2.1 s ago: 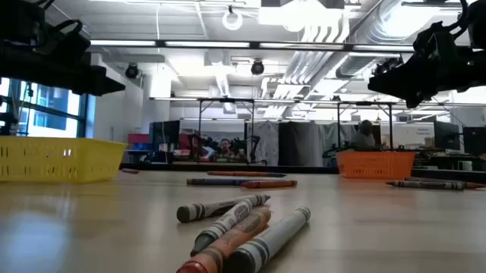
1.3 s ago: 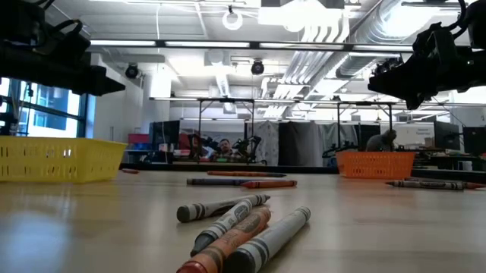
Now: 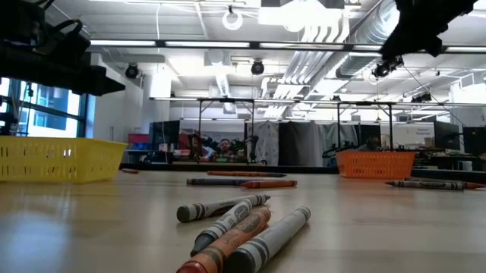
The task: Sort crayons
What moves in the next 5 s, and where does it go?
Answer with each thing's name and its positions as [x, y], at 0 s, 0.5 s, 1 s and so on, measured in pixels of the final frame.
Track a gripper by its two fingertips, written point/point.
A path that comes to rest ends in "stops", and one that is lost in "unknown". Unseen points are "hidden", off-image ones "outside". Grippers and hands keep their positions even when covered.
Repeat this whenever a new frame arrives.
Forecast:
gray crayon: [425, 184] [425, 184] [425, 184] [425, 184] [426, 185] [426, 185] [416, 176] [399, 159] [380, 149] [369, 138] [371, 140]
robot's right gripper: [380, 58]/[383, 63] [387, 102]/[391, 106] [418, 137]/[421, 139] [423, 171]/[424, 170] [409, 179]/[410, 178] [414, 195]/[414, 193] [419, 193]/[419, 193] [398, 163]/[398, 163] [372, 145]/[372, 145] [365, 140]/[365, 140] [362, 131]/[362, 131]

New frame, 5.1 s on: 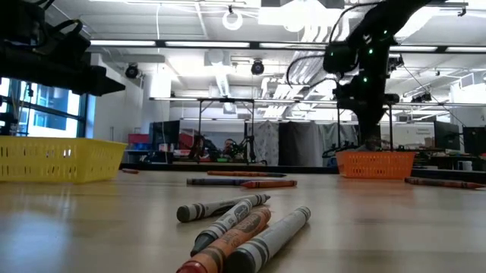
robot's right gripper: [365, 138]/[366, 138] [370, 155]/[370, 155] [369, 156]/[372, 154] [374, 134]/[377, 132] [395, 131]/[399, 129] [434, 167]/[436, 165] [434, 183]/[437, 181] [421, 185]/[424, 184] [423, 190]/[426, 189] stops

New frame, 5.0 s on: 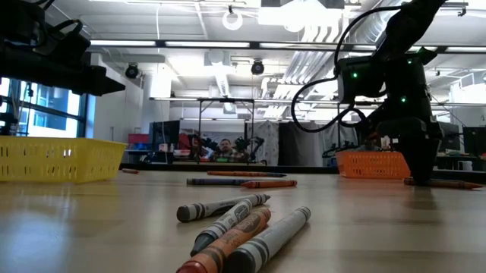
red-orange crayon: [444, 184] [444, 184] [409, 170] [327, 129] [262, 66] [246, 41] [240, 36] [234, 28] [227, 31] [226, 30] [220, 37]
robot's left gripper: [120, 87]/[125, 88] [118, 90]/[124, 87] [131, 60]/[132, 51] [139, 59]/[138, 48] [170, 43]/[170, 33] [215, 43]/[218, 36] [227, 40]/[231, 34] [229, 36]/[232, 29] [229, 34]/[233, 27] [231, 33]/[231, 33] [230, 37]/[230, 37]
robot's right gripper: [423, 190]/[423, 190] [423, 190]/[423, 190] [407, 183]/[407, 183] [297, 113]/[297, 114] [253, 50]/[253, 51] [242, 30]/[242, 30] [237, 27]/[238, 27] [232, 14]/[233, 15] [223, 19]/[223, 19] [223, 19]/[223, 19] [228, 25]/[230, 30]

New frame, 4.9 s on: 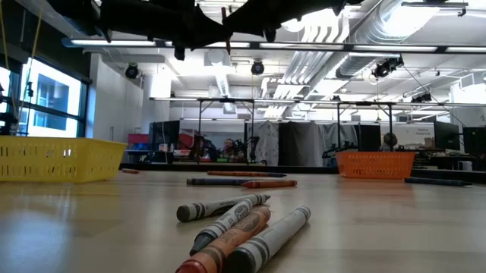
red-orange crayon: [226, 31] [197, 61] [80, 113] hidden hidden hidden hidden hidden hidden hidden hidden
robot's left gripper: [231, 35]/[231, 35] [196, 69]/[196, 68] [77, 119]/[78, 118] [61, 136]/[61, 136] [50, 153]/[52, 154] [127, 101]/[128, 100] [133, 123]/[131, 125] [130, 154]/[128, 155] [130, 168]/[128, 169] [131, 175]/[129, 176] [126, 178]/[126, 178]
robot's right gripper: [225, 24]/[227, 28] [274, 51]/[277, 56] [288, 74]/[292, 79] [291, 76]/[294, 81] [293, 77]/[296, 82] [294, 78]/[297, 82] [294, 79]/[297, 83] [296, 81]/[299, 84] stops

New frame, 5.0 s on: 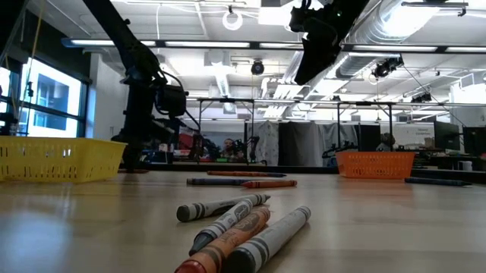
orange crayon: [131, 171] [136, 161] [111, 129] [86, 97] hidden hidden hidden hidden hidden hidden hidden
robot's left gripper: [126, 178]/[126, 178] [139, 153]/[139, 153] [154, 97]/[154, 97] [96, 89]/[96, 89] [48, 135]/[48, 135] [48, 144]/[48, 144] [50, 144]/[50, 144] [52, 143]/[52, 142] [166, 69]/[168, 66] [191, 51]/[193, 49] [189, 55]/[192, 54]
robot's right gripper: [297, 82]/[299, 84] [297, 82]/[300, 84] [297, 82]/[300, 84] [297, 82]/[300, 84] [297, 82]/[300, 84] [298, 82]/[301, 85] [303, 85]/[307, 88] [304, 86]/[308, 89] [335, 98]/[339, 100] [404, 152]/[411, 149] [420, 170]/[427, 167]

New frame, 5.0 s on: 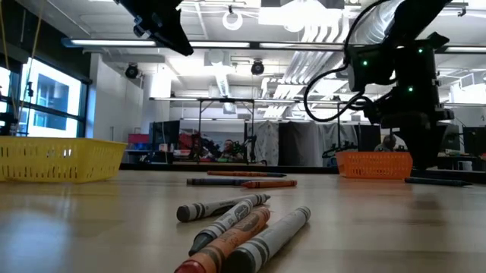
dark blue crayon: [437, 181] [437, 181] [446, 183] [447, 183] [429, 166] [371, 90] [352, 75] [337, 66] [322, 43] [306, 18] [297, 2]
robot's left gripper: [189, 55]/[192, 54] [188, 59]/[191, 58] [187, 61]/[190, 62] [188, 61]/[191, 62] [188, 61]/[191, 62] [186, 60]/[188, 61] [182, 31]/[185, 34] [187, 17]/[190, 20] [187, 22]/[191, 23] [225, 18]/[226, 16] outside
robot's right gripper: [420, 170]/[427, 167] [412, 169]/[420, 169] [424, 186]/[435, 187] [427, 187]/[430, 187] [411, 161]/[411, 161] [353, 78]/[353, 78] [345, 71]/[345, 71] [329, 56]/[329, 56] [328, 56]/[328, 56] [308, 30]/[308, 30] outside

